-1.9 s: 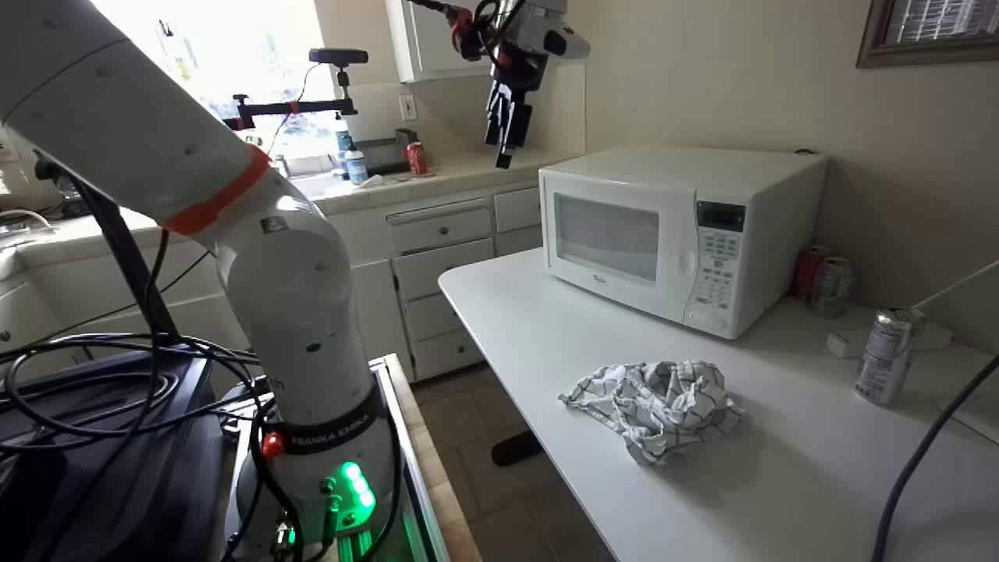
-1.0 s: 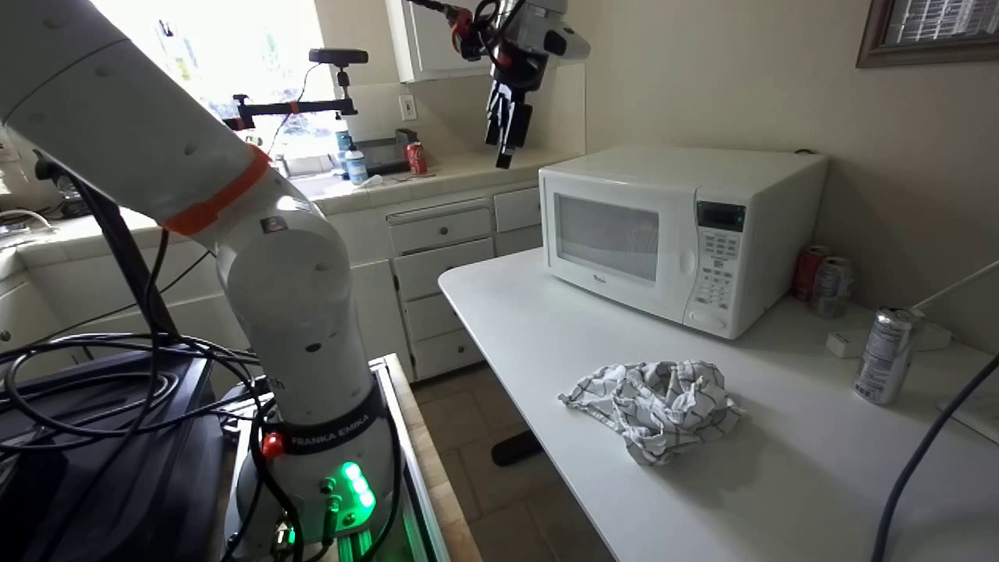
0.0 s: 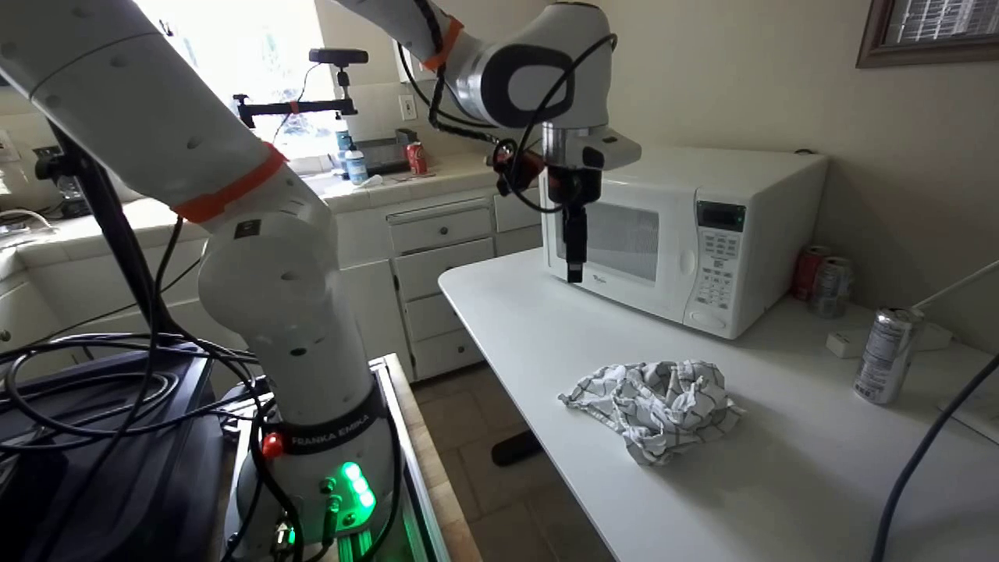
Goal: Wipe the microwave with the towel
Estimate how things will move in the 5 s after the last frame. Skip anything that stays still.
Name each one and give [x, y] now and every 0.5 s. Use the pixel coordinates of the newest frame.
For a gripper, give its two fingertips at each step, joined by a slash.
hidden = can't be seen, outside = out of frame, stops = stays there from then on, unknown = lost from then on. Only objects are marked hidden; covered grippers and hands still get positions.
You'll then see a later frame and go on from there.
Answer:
white checkered towel: [657, 406] [657, 406] [657, 406] [657, 406] [657, 406] [657, 406] [657, 405] [657, 403] [646, 371] [631, 332] [617, 292]
gripper: [577, 282]/[573, 257] [612, 327]/[603, 297] [615, 331]/[606, 300] [612, 361]/[604, 329] [621, 403]/[616, 370] [642, 410]/[635, 377] [650, 414]/[641, 379] [647, 420]/[637, 388] [653, 408]/[648, 396] [655, 373]/[653, 369] [613, 281]/[610, 278]

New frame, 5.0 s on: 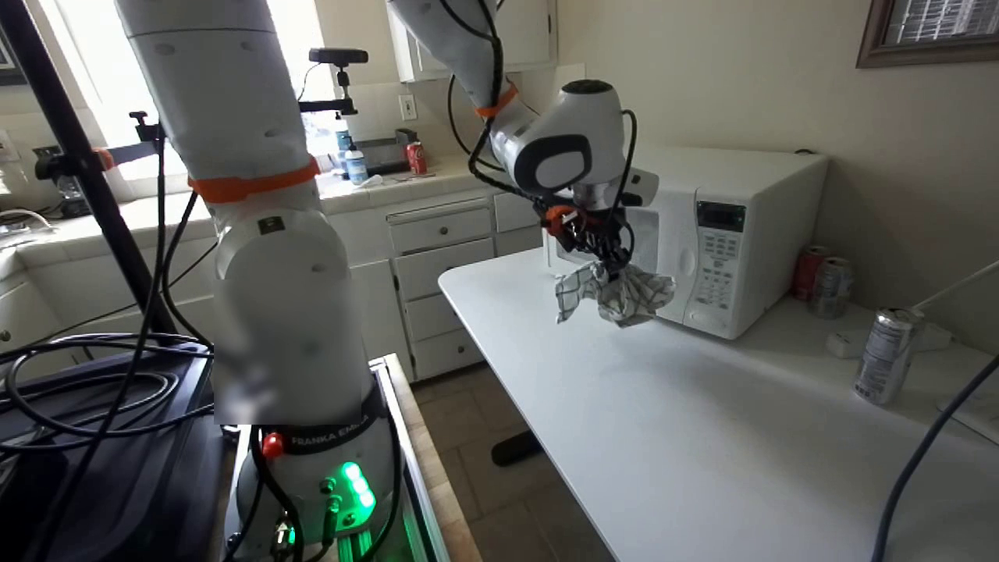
white checkered towel: [617, 292] [615, 265] [614, 239] [614, 235] [616, 248] [618, 260] [615, 272] [611, 285] [608, 298] [602, 273] [599, 246]
gripper: [613, 281]/[610, 278] [599, 227]/[595, 223] [605, 221]/[601, 217] [617, 213]/[612, 210] [626, 217]/[621, 214] [623, 230]/[619, 227] [622, 269]/[618, 265] [617, 285]/[613, 282] [612, 281]/[608, 278] [608, 257]/[604, 254] [609, 217]/[604, 215]

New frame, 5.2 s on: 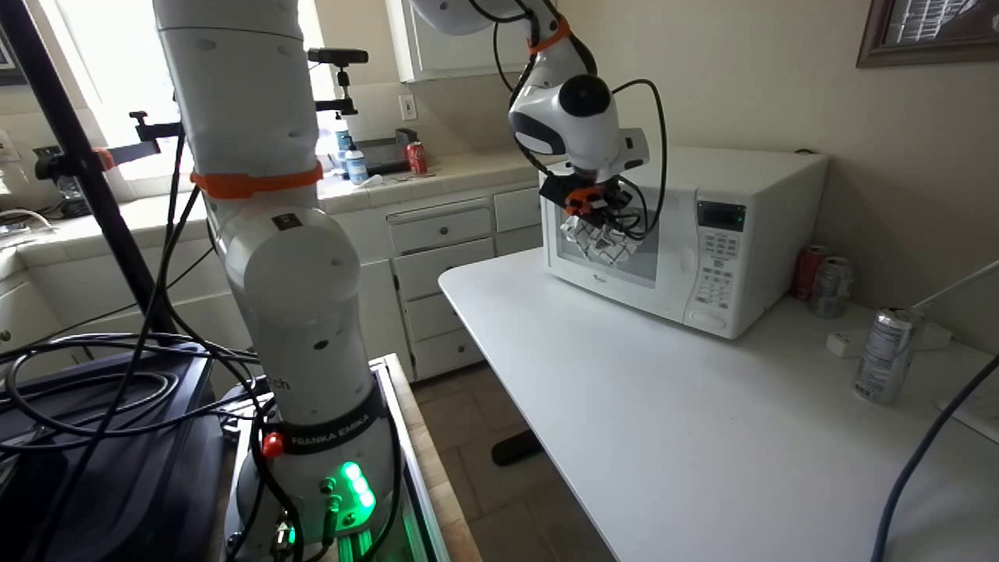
white checkered towel: [599, 236] [597, 234] [592, 246] [587, 259] [586, 275] [585, 290] [581, 286] [575, 263] [576, 233] [619, 230] [661, 227]
gripper: [607, 209]/[602, 206] [601, 205]/[596, 203] [590, 214]/[585, 211] [587, 238]/[583, 235] [589, 264]/[585, 261] [588, 275]/[584, 272] [583, 271]/[579, 268] [579, 246]/[575, 244] [581, 209]/[577, 207] [596, 194]/[592, 191] [652, 204]/[648, 202]

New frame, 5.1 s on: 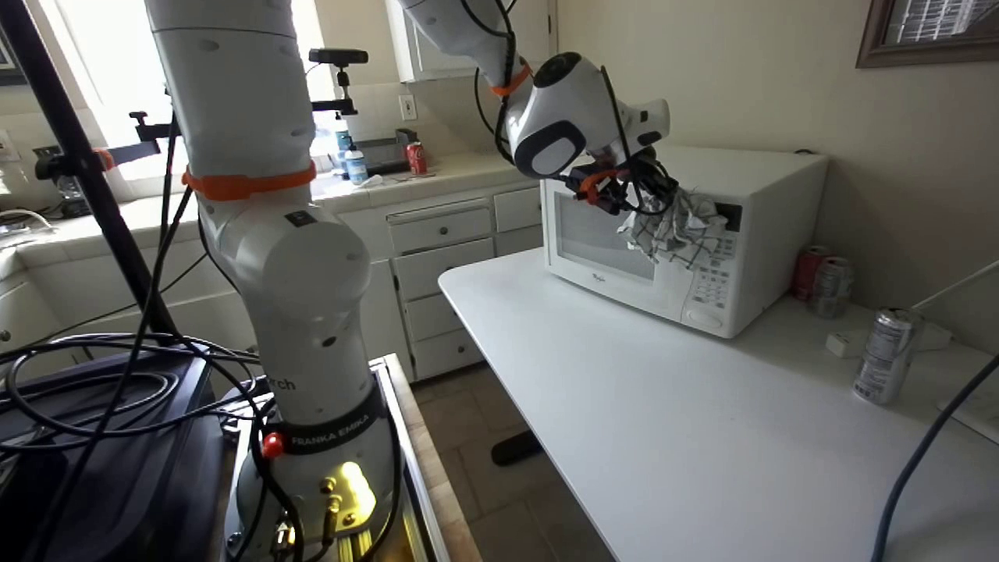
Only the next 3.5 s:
white checkered towel: [673, 226] [663, 235] [637, 253] [631, 287] [639, 312] [605, 316] [595, 344] [610, 381]
gripper: [671, 203]/[666, 201] [674, 204]/[669, 201] [639, 227]/[635, 224] [634, 271]/[631, 268] [644, 296]/[641, 292] [607, 295]/[604, 291] [583, 331]/[580, 327] [623, 354]/[616, 346]

